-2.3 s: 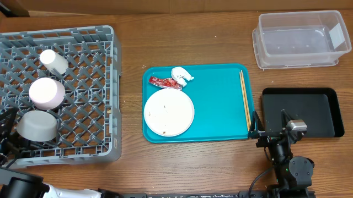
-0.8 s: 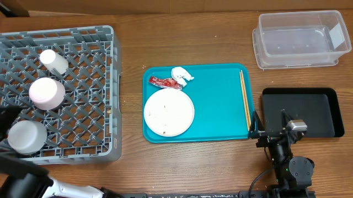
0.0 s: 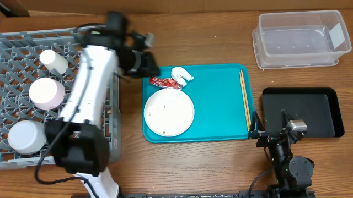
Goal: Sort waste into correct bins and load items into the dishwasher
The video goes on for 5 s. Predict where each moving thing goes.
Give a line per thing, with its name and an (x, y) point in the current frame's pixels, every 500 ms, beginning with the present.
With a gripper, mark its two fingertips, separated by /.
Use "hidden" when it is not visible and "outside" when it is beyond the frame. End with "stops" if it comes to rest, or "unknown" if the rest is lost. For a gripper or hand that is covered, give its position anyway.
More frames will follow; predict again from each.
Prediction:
robot's left gripper: (155, 74)/(162, 73) (184, 82)/(208, 89) (214, 89)/(233, 93) (220, 80)/(239, 85) (231, 80)/(248, 81) (235, 88)/(248, 90) (228, 86)/(240, 87) (234, 86)/(246, 87) (235, 88)/(246, 88) (233, 91)/(243, 90) (234, 91)/(240, 91)

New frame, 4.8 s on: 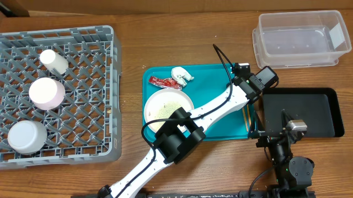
wooden chopstick: (242, 102) (234, 105) (202, 89) (119, 68) (89, 68) (93, 71) (99, 78) (104, 89) stops
robot's left gripper: (233, 91)/(243, 90) (233, 94)/(233, 94) (201, 77)/(201, 77) (118, 58)/(118, 58) (94, 61)/(94, 61) (94, 57)/(94, 57) (97, 68)/(105, 67) (100, 61)/(120, 54) (181, 47)/(195, 47) (225, 69)/(247, 68) (230, 80)/(249, 77)

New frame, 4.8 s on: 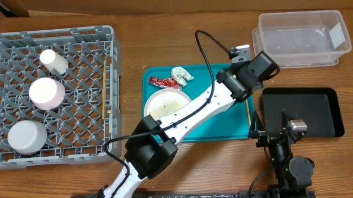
robot's left gripper: (233, 76)/(252, 74) (233, 76)/(252, 74) (230, 82)/(249, 83) (227, 87)/(246, 88) (235, 89)/(241, 89) (235, 89)/(244, 90) (236, 90)/(243, 91) (241, 87)/(250, 88) (238, 88)/(248, 89) (236, 88)/(247, 89) (236, 88)/(244, 90)

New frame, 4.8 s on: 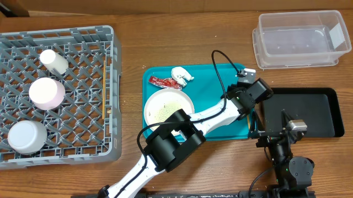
wooden chopstick: (246, 100) (244, 101) (241, 101) (237, 102) (234, 102) (217, 99) (171, 91) (119, 82) (103, 80) (104, 89) (104, 89)
robot's left gripper: (236, 88)/(245, 90) (237, 89)/(244, 91) (236, 94)/(243, 94) (224, 95)/(230, 95) (232, 93)/(233, 93) (220, 94)/(220, 94) (181, 72)/(181, 72) (115, 67)/(115, 67) (104, 71)/(104, 71) (85, 75)/(112, 74) (105, 68)/(130, 62)

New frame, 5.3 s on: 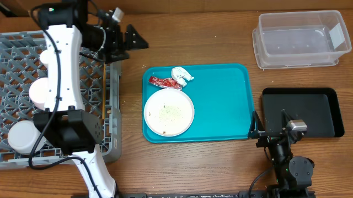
robot's left gripper: (133, 55)/(150, 45) (162, 65)/(185, 59) (81, 78)/(103, 58) (44, 86)/(72, 72) (40, 87)/(69, 73) stops
robot's right gripper: (255, 112)/(282, 111) (255, 112)/(282, 111) (255, 112)/(282, 111) (248, 114)/(271, 106) (273, 128)/(269, 109) (234, 66)/(253, 68) (167, 67)/(192, 62) (169, 74)/(185, 69) (175, 81)/(183, 78) (185, 80)/(185, 80) (218, 50)/(218, 50)

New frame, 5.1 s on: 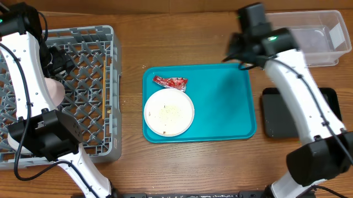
crumpled white napkin: hidden (315, 83) hidden hidden (271, 35) (271, 35) (271, 35) (271, 35) (271, 35) hidden hidden
red wrapper: (170, 83) (170, 83) (170, 83) (170, 83) (170, 83) (170, 83) (170, 83) hidden (277, 38) hidden hidden
robot's right gripper: (239, 52)/(240, 52) (316, 73)/(316, 73) (307, 28)/(309, 30) (289, 30)/(298, 37) (228, 30)/(237, 32) (152, 71)/(173, 59) (156, 86)/(170, 76) (180, 67)/(180, 67) (273, 17)/(273, 17) (282, 7)/(304, 23) (268, 11)/(290, 28)

